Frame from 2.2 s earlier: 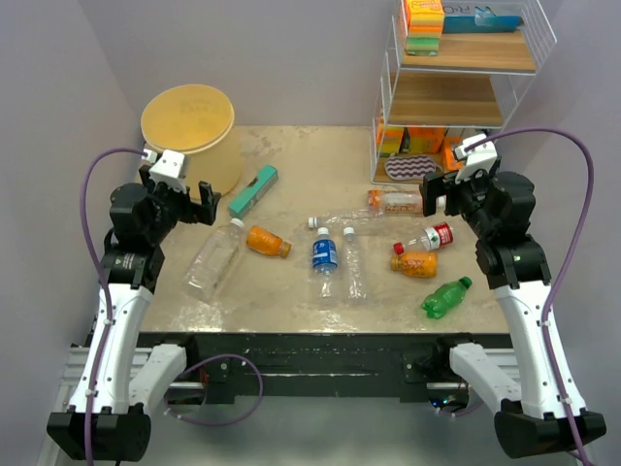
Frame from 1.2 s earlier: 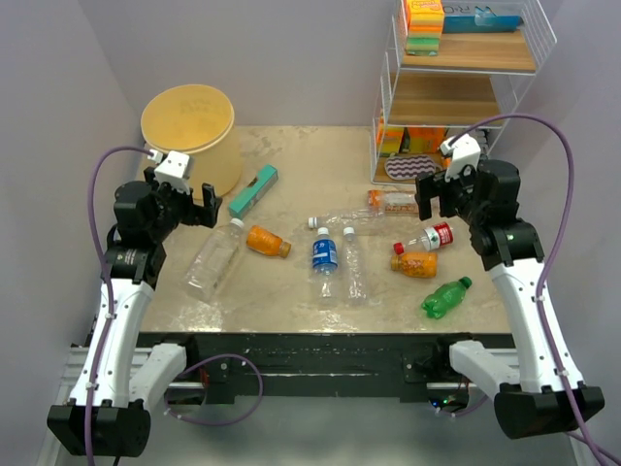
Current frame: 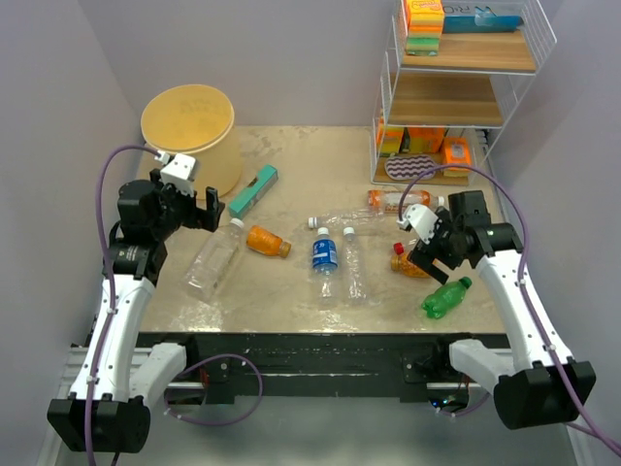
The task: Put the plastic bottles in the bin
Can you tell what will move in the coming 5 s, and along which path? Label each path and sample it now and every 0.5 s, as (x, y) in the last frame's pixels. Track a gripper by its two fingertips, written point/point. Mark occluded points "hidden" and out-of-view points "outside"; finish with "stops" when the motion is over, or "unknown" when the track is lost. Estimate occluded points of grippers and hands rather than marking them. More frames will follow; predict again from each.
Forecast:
small orange bottle: (414, 264) (414, 264) (414, 264) (414, 265) (414, 265) (412, 258) (411, 247) (392, 209) (366, 184) (336, 166) (318, 164)
robot's left gripper: (189, 192)/(223, 204) (190, 192)/(224, 205) (190, 193)/(224, 205) (188, 192)/(223, 204) (189, 192)/(223, 203) (189, 192)/(224, 204) (193, 192)/(227, 205) (218, 178)/(245, 196) (245, 161)/(264, 181) (278, 152)/(291, 172) (290, 146)/(297, 167)
robot's right gripper: (431, 272)/(450, 240) (427, 278)/(439, 247) (422, 276)/(432, 246) (420, 283)/(429, 255) (421, 286)/(428, 262) (424, 283)/(430, 262) (420, 269)/(427, 247) (400, 231)/(408, 208) (367, 214)/(372, 191) (334, 196)/(337, 175) (313, 189)/(315, 170)

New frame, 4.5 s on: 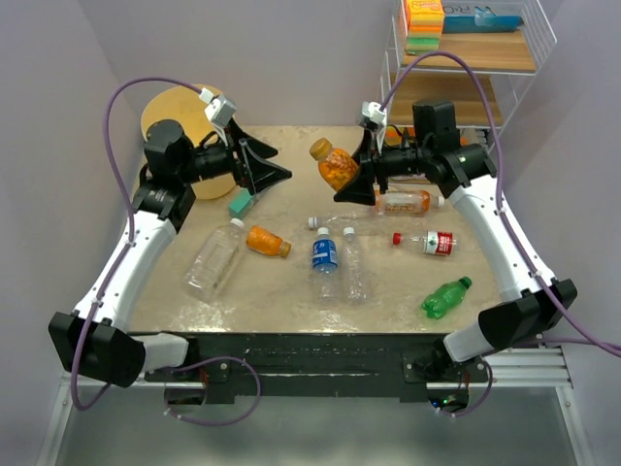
small orange bottle: (336, 166) (318, 164) (304, 163) (303, 166) (303, 170) (301, 171) (272, 148) (235, 118) (211, 108) (201, 117) (201, 128)
robot's left gripper: (278, 152)/(291, 172) (290, 146)/(297, 167) (296, 147)/(304, 167) (305, 153)/(310, 169) (307, 158)/(310, 169) (306, 163)/(310, 174) (267, 138)/(276, 147) (225, 108)/(243, 115) (197, 92)/(218, 96) (184, 104)/(204, 106) (191, 115)/(209, 117)
robot's right gripper: (334, 196)/(337, 175) (313, 189)/(315, 170) (303, 195)/(303, 175) (301, 197)/(300, 177) (302, 201)/(302, 177) (309, 209)/(313, 180) (322, 215)/(330, 182) (335, 214)/(350, 181) (345, 213)/(363, 182) (358, 207)/(379, 180) (363, 210)/(385, 183)

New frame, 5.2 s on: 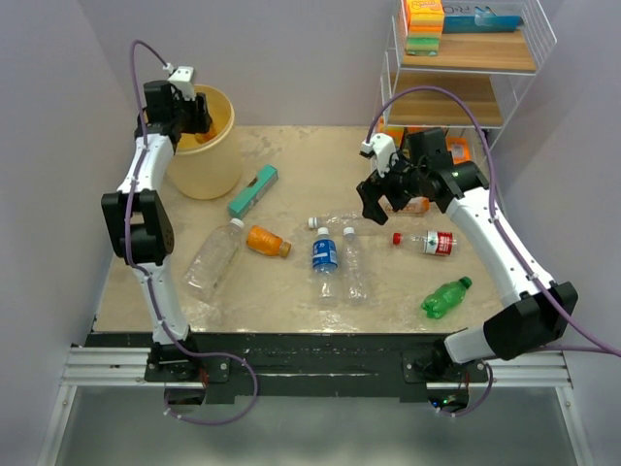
robot's left gripper: (193, 118)/(210, 120) (193, 127)/(211, 129) (194, 133)/(211, 136) (193, 135)/(212, 138) (192, 138)/(215, 141) (182, 120)/(212, 125) (167, 90)/(201, 98) (172, 91)/(207, 102) (181, 108)/(213, 126) (184, 125)/(215, 144) (188, 137)/(218, 155)
robot's right gripper: (364, 214)/(386, 188) (366, 215)/(388, 190) (369, 214)/(392, 189) (370, 214)/(393, 189) (375, 213)/(398, 186) (386, 214)/(411, 188) (409, 226)/(433, 198) (423, 235)/(442, 205) (436, 244)/(448, 212) (441, 255)/(449, 225) (442, 257)/(448, 227)

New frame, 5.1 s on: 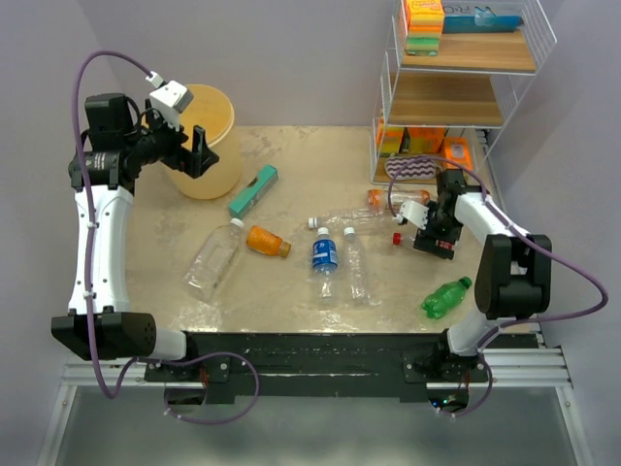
clear bottle with red cap and label: (426, 242) (426, 242) (425, 242) (422, 243) (413, 216) (391, 193) (364, 175) (342, 159) (317, 154) (306, 150) (301, 150)
robot's left gripper: (188, 137)/(218, 156) (189, 139)/(218, 158) (189, 143)/(218, 162) (190, 147)/(219, 166) (197, 153)/(224, 172) (210, 152)/(234, 172) (226, 148)/(246, 166) (256, 141)/(271, 160) (273, 129)/(283, 150) (299, 136)/(310, 159) (304, 133)/(314, 154)
robot's right gripper: (443, 257)/(449, 228) (442, 257)/(449, 231) (442, 257)/(448, 236) (440, 259)/(446, 239) (433, 236)/(441, 217) (414, 209)/(423, 190) (373, 207)/(380, 189) (348, 190)/(353, 172) (322, 188)/(325, 169) (311, 185)/(313, 167) (307, 187)/(309, 168)

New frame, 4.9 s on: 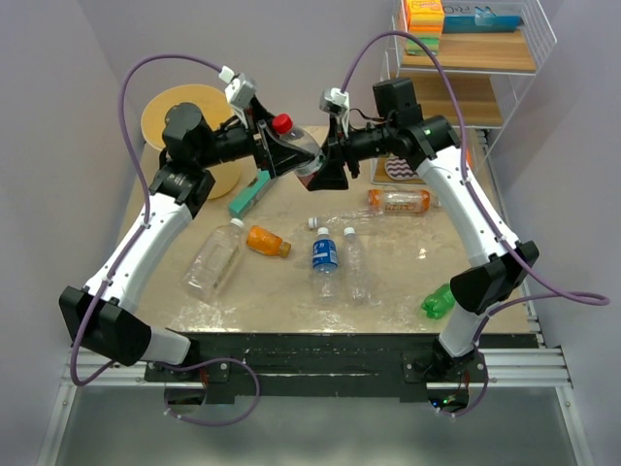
clear bottle with red cap and label: (301, 150) (301, 150) (301, 150) (300, 152) (298, 151) (282, 136) (247, 114) (212, 97) (192, 94) (180, 100) (184, 107)
robot's left gripper: (303, 133)/(314, 154) (308, 138)/(315, 153) (308, 139)/(315, 153) (306, 138)/(313, 153) (304, 138)/(311, 152) (286, 121)/(296, 135) (241, 96)/(257, 106) (204, 79)/(227, 86) (180, 77)/(205, 83) (165, 89)/(189, 91) (172, 96)/(194, 98)
robot's right gripper: (308, 186)/(309, 168) (306, 186)/(308, 168) (307, 186)/(309, 167) (312, 189)/(317, 162) (317, 195)/(324, 164) (326, 196)/(338, 163) (337, 193)/(354, 161) (356, 186)/(379, 158) (382, 177)/(410, 156) (393, 181)/(421, 163) (394, 186)/(422, 168)

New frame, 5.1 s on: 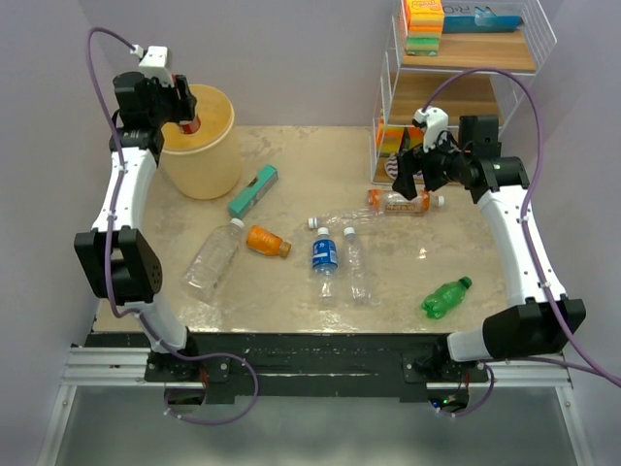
clear bottle with red cap and label: (185, 108) (188, 119) (186, 124) (184, 130) (183, 129) (183, 131) hidden hidden hidden hidden hidden
robot's left gripper: (173, 97)/(194, 99) (177, 111)/(197, 111) (175, 118)/(195, 118) (176, 126)/(195, 126) (175, 126)/(194, 126) (173, 128)/(194, 128) (169, 131)/(194, 130) (163, 119)/(193, 119) (155, 103)/(190, 104) (150, 83)/(188, 87) (158, 94)/(195, 106)
robot's right gripper: (394, 186)/(423, 169) (399, 188)/(429, 171) (401, 193)/(431, 177) (403, 194)/(432, 177) (403, 195)/(432, 179) (403, 197)/(432, 181) (403, 197)/(432, 182) (403, 199)/(432, 183) (403, 198)/(433, 182) (405, 198)/(435, 182) (420, 217)/(450, 194)

